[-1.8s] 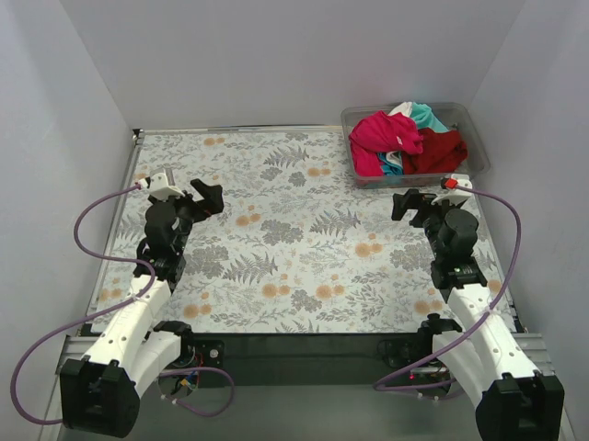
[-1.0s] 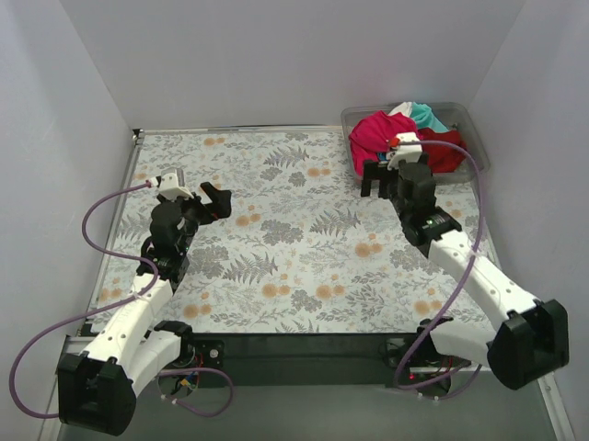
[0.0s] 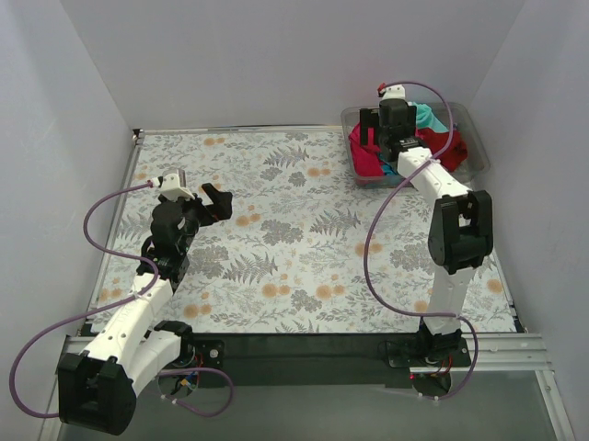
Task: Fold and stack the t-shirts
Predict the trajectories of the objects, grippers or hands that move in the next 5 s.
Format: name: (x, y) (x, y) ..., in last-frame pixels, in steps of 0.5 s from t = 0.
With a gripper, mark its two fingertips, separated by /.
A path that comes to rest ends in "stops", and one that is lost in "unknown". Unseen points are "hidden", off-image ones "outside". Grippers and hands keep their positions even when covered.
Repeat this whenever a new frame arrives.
magenta t-shirt: (380, 139) (380, 139) (376, 138) (346, 146) (294, 175) (320, 227) (336, 258) stops
robot's left gripper: (201, 198)/(231, 193) (201, 199)/(231, 193) (201, 199)/(231, 193) (201, 199)/(231, 193) (193, 197)/(223, 189) (206, 199)/(235, 194) (253, 213)/(280, 214) (253, 232)/(277, 229) (263, 237)/(279, 234) (269, 235)/(272, 235) (261, 229)/(264, 229)
robot's right gripper: (370, 134)/(402, 132) (379, 130)/(397, 130) (380, 127)/(382, 127) (348, 79)/(351, 77) (292, 112)/(295, 109) (363, 202)/(372, 198) (369, 209)/(407, 205) (366, 210)/(401, 207) (364, 213)/(398, 210) (366, 214)/(399, 213) (359, 220)/(381, 218)

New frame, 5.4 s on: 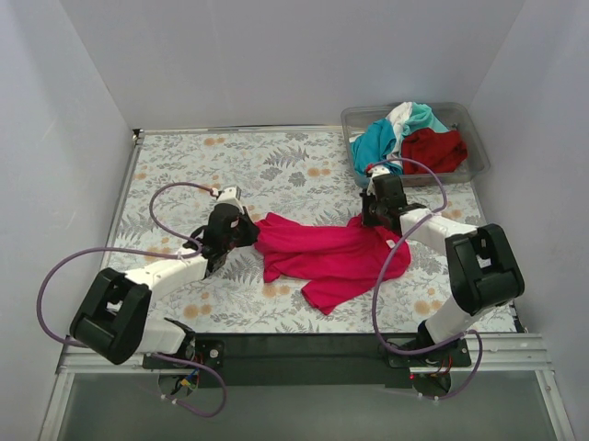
magenta t-shirt: (331, 257) (307, 230) (299, 222) (298, 231) (297, 247) (293, 244) (293, 243) (287, 238) (278, 230) (269, 223) (266, 220)
robot's left gripper: (256, 229)/(259, 228) (237, 181)/(240, 181) (210, 165)/(213, 165) (198, 160)/(201, 160) (203, 196)/(225, 188) (222, 197)/(250, 189) (255, 223)/(281, 217) (230, 216)/(253, 204) (224, 210)/(248, 198) (223, 190)/(247, 179) (253, 188)/(280, 189)
robot's right gripper: (362, 217)/(364, 216) (352, 169)/(355, 168) (356, 162)/(360, 160) (375, 148)/(379, 146) (344, 173)/(348, 172) (334, 186)/(356, 181) (331, 226)/(349, 222) (324, 245)/(342, 240) (308, 251)/(324, 246) (307, 228)/(325, 224) (306, 230)/(324, 223)

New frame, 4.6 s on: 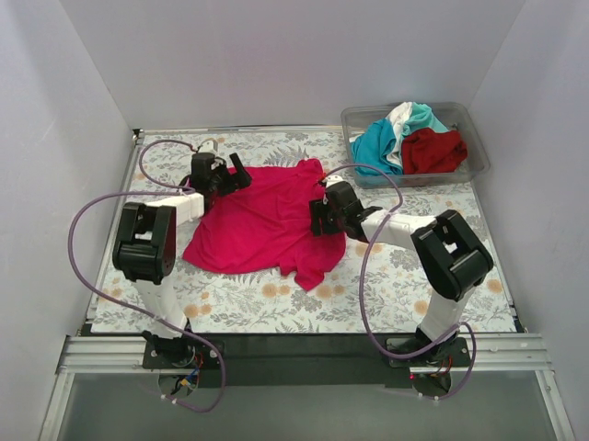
magenta t-shirt: (267, 221) (266, 220) (266, 220) (266, 220) (268, 222) (270, 226) (279, 235) stops
robot's left gripper: (227, 186)/(252, 177) (257, 213)/(283, 213) (249, 244)/(277, 241) (246, 248)/(275, 244) (245, 247)/(274, 243) (244, 248)/(273, 244) (244, 249)/(274, 245) (253, 234)/(283, 231) stops
robot's right gripper: (311, 227)/(329, 223) (307, 255)/(324, 247) (307, 287)/(323, 279) (302, 288)/(316, 281) (311, 284)/(313, 283) (327, 304)/(329, 302) (318, 314)/(339, 298) (313, 233)/(336, 225) (334, 228)/(356, 223) (349, 235)/(363, 233) (349, 237)/(353, 236)

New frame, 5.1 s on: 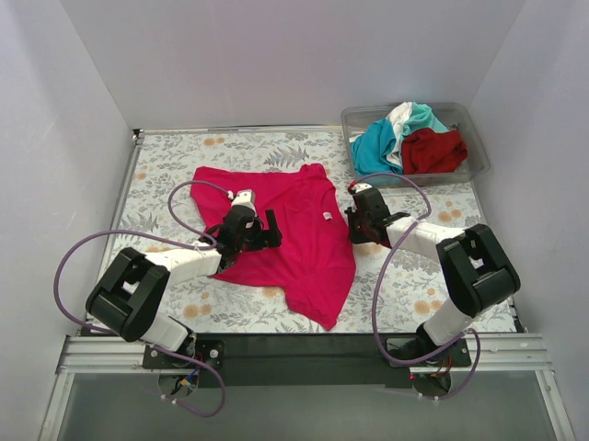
magenta t-shirt: (279, 235) (287, 239) (292, 241) stops
robot's left gripper: (252, 238)/(281, 234) (253, 238)/(282, 234) (246, 233)/(276, 227) (198, 246)/(226, 227) (193, 260)/(215, 237) (200, 268)/(212, 254) (204, 262)/(206, 260) (209, 223)/(211, 221) (218, 259)/(243, 242) (208, 262)/(227, 239) (212, 251)/(224, 235)
robot's right gripper: (349, 237)/(352, 236) (366, 249)/(368, 248) (367, 257)/(381, 256) (325, 229)/(342, 224) (310, 229)/(326, 223) (310, 230)/(326, 223) (311, 231)/(327, 225) (311, 236)/(327, 230) (310, 239)/(326, 232) stops

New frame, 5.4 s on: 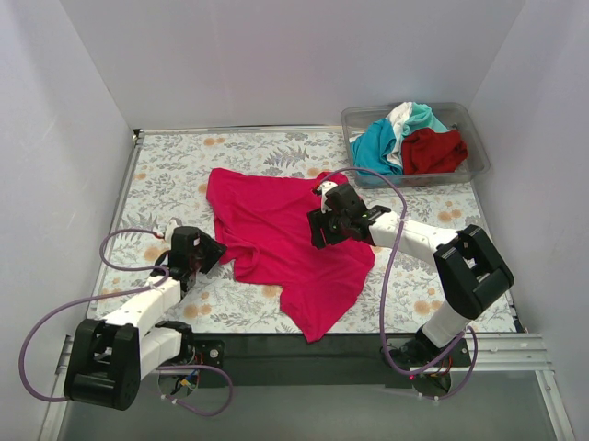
magenta t-shirt: (294, 241) (294, 241) (292, 242) (289, 244) (287, 244) (286, 244) (281, 237) (268, 220) (260, 209) stops
robot's left gripper: (217, 255)/(224, 245) (213, 246)/(215, 244) (184, 244)/(185, 241) (159, 271)/(169, 240) (185, 234)/(205, 210) (228, 198)/(249, 182) (215, 191)/(233, 173) (209, 164)/(228, 148) (205, 155)/(226, 141) (181, 221)/(203, 200) (167, 238)/(187, 213)
robot's right gripper: (312, 242)/(328, 236) (313, 243)/(329, 236) (309, 247)/(325, 240) (305, 253)/(320, 245) (307, 231)/(324, 224) (312, 204)/(329, 200) (297, 203)/(313, 199) (281, 181)/(296, 178) (300, 163)/(315, 159) (283, 218)/(300, 207) (277, 283)/(292, 269)

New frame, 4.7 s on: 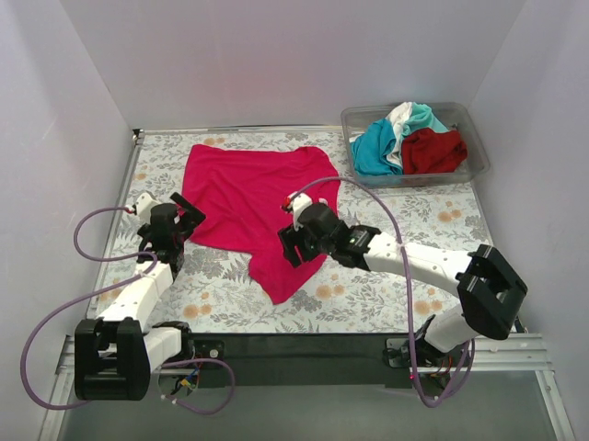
robot's left gripper: (173, 232)/(196, 209) (163, 238)/(182, 213) (163, 238)/(181, 213) (164, 240)/(181, 214) (166, 243)/(181, 217) (167, 243)/(177, 223) (160, 239)/(166, 224) (153, 230)/(158, 218) (154, 237)/(158, 224) (153, 232)/(156, 223) (158, 232)/(160, 227)
robot's right gripper: (284, 254)/(301, 242) (277, 294)/(291, 280) (269, 305)/(283, 291) (276, 298)/(278, 296) (312, 291)/(314, 289) stops

